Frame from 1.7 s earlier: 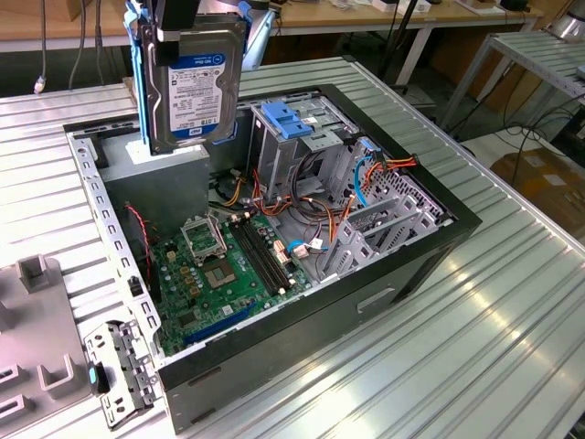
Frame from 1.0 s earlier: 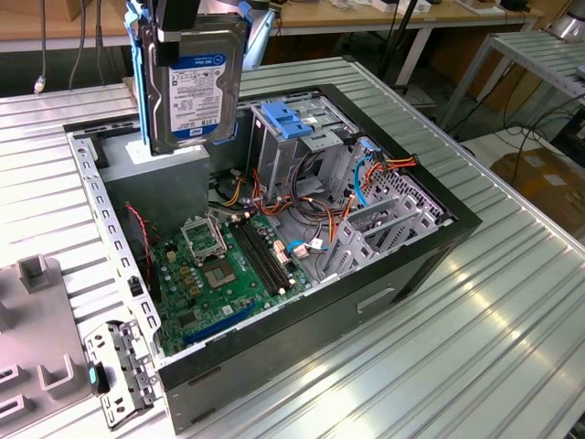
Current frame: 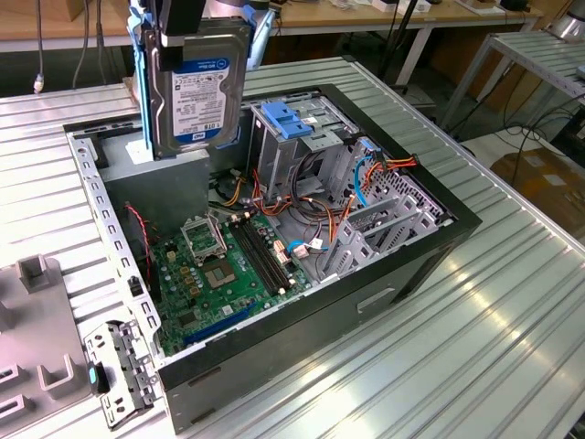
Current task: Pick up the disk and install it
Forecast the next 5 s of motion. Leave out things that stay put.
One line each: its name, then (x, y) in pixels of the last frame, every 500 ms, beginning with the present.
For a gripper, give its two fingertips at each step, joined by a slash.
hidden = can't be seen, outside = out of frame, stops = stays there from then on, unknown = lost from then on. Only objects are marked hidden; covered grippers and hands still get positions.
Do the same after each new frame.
hard disk in blue caddy: (194, 87) (196, 90) (201, 96) (207, 102) (209, 106) (211, 109) (213, 111) (215, 113) (216, 115) (223, 114) (230, 114)
gripper: (162, 54)/(172, 69) (164, 56)/(175, 72) (168, 62)/(179, 78) (173, 69)/(184, 85) (176, 73)/(188, 90) (179, 76)/(190, 93) (181, 79)/(193, 97) (184, 83)/(196, 101) (184, 84)/(196, 102) (184, 84)/(196, 102) (198, 82)/(210, 99)

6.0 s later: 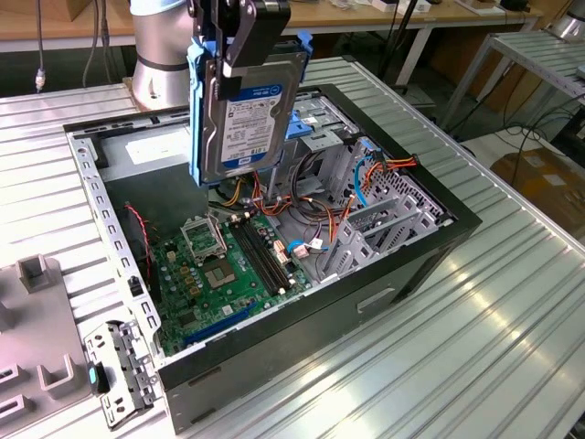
hard disk in blue caddy: (246, 112) (250, 115) (253, 117) (254, 117) (255, 119) (259, 123) (262, 126) (268, 128) (281, 126) (294, 124) (304, 122)
gripper: (217, 80)/(229, 97) (219, 80)/(232, 97) (224, 86)/(237, 103) (225, 87)/(238, 104) (225, 87)/(238, 105) (226, 89)/(240, 106) (232, 96)/(246, 114) (238, 98)/(252, 117) (251, 97)/(265, 114) (272, 94)/(287, 111) (284, 92)/(298, 109)

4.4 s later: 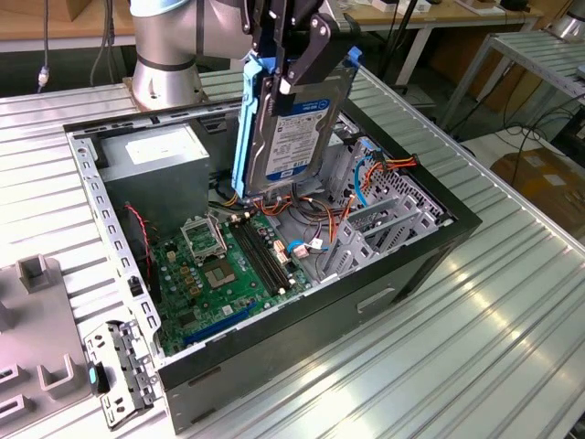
hard disk in blue caddy: (292, 124) (302, 123) (310, 123) (313, 127) (317, 131) (325, 133) (335, 132) (346, 130) (355, 128) (362, 127) (369, 131)
gripper: (270, 94)/(284, 111) (283, 92)/(298, 109) (284, 92)/(299, 108) (289, 97)/(304, 114) (293, 102)/(309, 119) (300, 105)/(316, 122) (312, 103)/(328, 120) (325, 100)/(341, 117) (335, 98)/(351, 114) (344, 97)/(360, 112) (348, 99)/(365, 115)

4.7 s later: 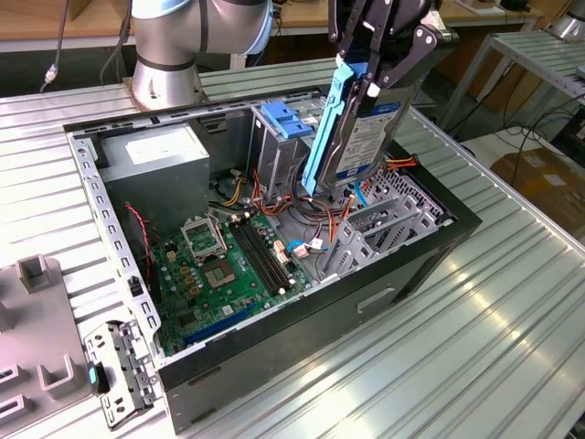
hard disk in blue caddy: (365, 126) (373, 135) (383, 140) (394, 142) (402, 141) (405, 145) (406, 154) (408, 159) (408, 162) (407, 165) (406, 168)
gripper: (345, 96)/(362, 112) (353, 104)/(370, 121) (363, 112)/(381, 128) (379, 113)/(396, 129) (391, 111)/(409, 126) (393, 120)/(410, 135) (394, 127)/(411, 143) (396, 132)/(413, 147) (397, 136)/(414, 152) (397, 140)/(413, 155) (396, 142)/(412, 157)

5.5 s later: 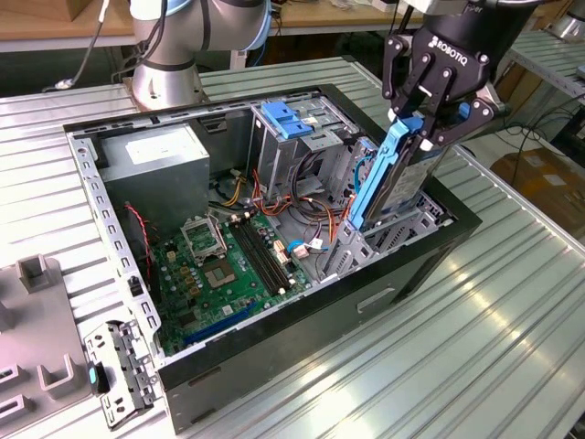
hard disk in blue caddy: (405, 170) (404, 172) (403, 175) (401, 177) (398, 183) (395, 189) (391, 195) (387, 202) (384, 207) (381, 214) (378, 222)
gripper: (395, 143)/(411, 159) (393, 146)/(410, 162) (393, 147)/(409, 163) (391, 150)/(407, 166) (389, 154)/(405, 170) (386, 161)/(401, 176) (381, 171)/(395, 186) (377, 179)/(391, 194) (374, 183)/(389, 198) stops

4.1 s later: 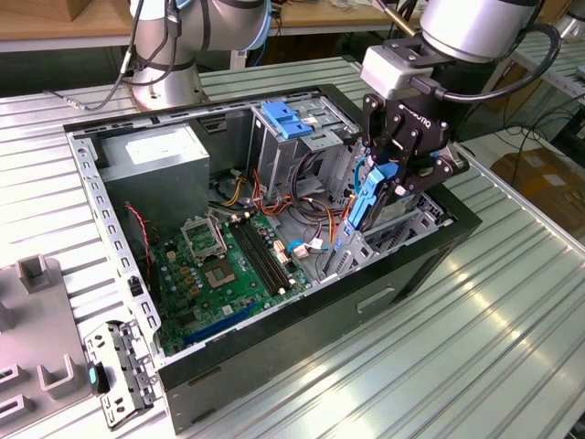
hard disk in blue caddy: (384, 209) (381, 216) (377, 223) (374, 230) (371, 238) stops
gripper: (374, 183)/(389, 198) (374, 183)/(389, 198) (371, 184)/(389, 203) (372, 192)/(383, 204) (376, 200)/(377, 200) (376, 200)/(377, 200) (376, 200)/(377, 200) (377, 200)/(377, 200) (382, 198)/(382, 198) (391, 194)/(392, 194) (394, 190)/(395, 190)

